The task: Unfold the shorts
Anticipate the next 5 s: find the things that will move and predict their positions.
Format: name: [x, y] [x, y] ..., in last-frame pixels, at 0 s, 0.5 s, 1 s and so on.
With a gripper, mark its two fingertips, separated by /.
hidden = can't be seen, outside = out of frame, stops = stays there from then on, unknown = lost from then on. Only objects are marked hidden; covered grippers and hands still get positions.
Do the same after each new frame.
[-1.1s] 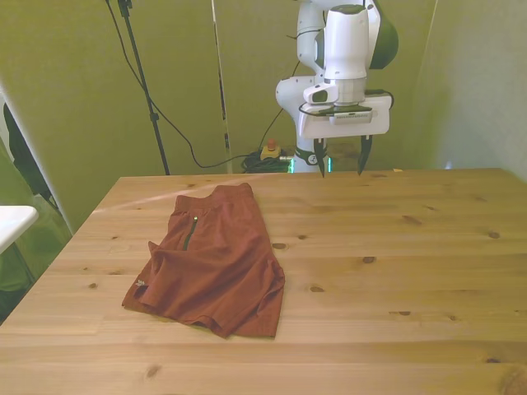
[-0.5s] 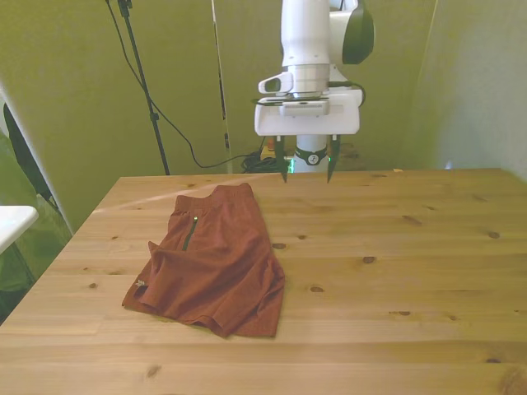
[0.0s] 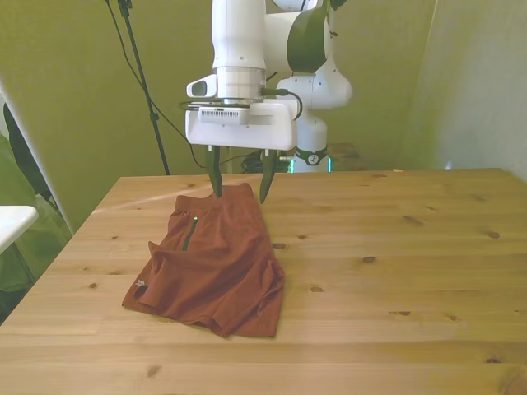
rust-red shorts: [217, 268] [217, 268] [217, 268] [217, 268] [217, 268] [217, 268] [217, 268] [217, 269] [233, 272] [270, 279] [287, 283]
gripper: [220, 194]/[259, 199] [152, 202]/[180, 211] [141, 249]/[162, 261] [153, 266]/[175, 278] [155, 273]/[176, 284] [159, 277]/[171, 283] [162, 280]/[166, 282] [184, 266]/[184, 266] [278, 247]/[278, 247] [379, 240]/[379, 240] [418, 283]/[418, 283]

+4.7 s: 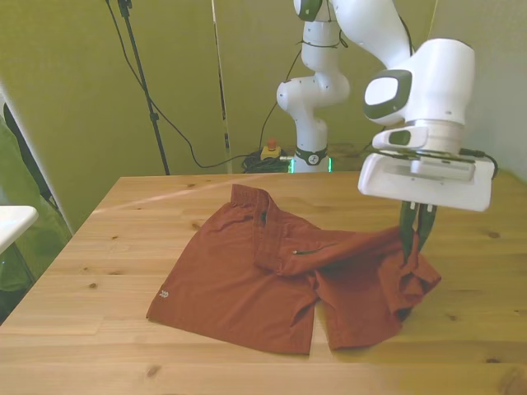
rust-red shorts: [285, 281] [289, 284] [292, 284] [293, 284] [293, 284] [293, 284] [293, 284] [293, 284] [294, 283] [300, 275] [308, 274]
gripper: [409, 256]/[409, 256] [425, 278]/[432, 279] [368, 217]/[395, 222] [264, 225]/[304, 225] [241, 252]/[280, 246] [251, 270]/[289, 262] [260, 275]/[284, 269] [272, 273]/[280, 271] [290, 261]/[290, 261] [355, 197]/[355, 197] [375, 196]/[375, 196]

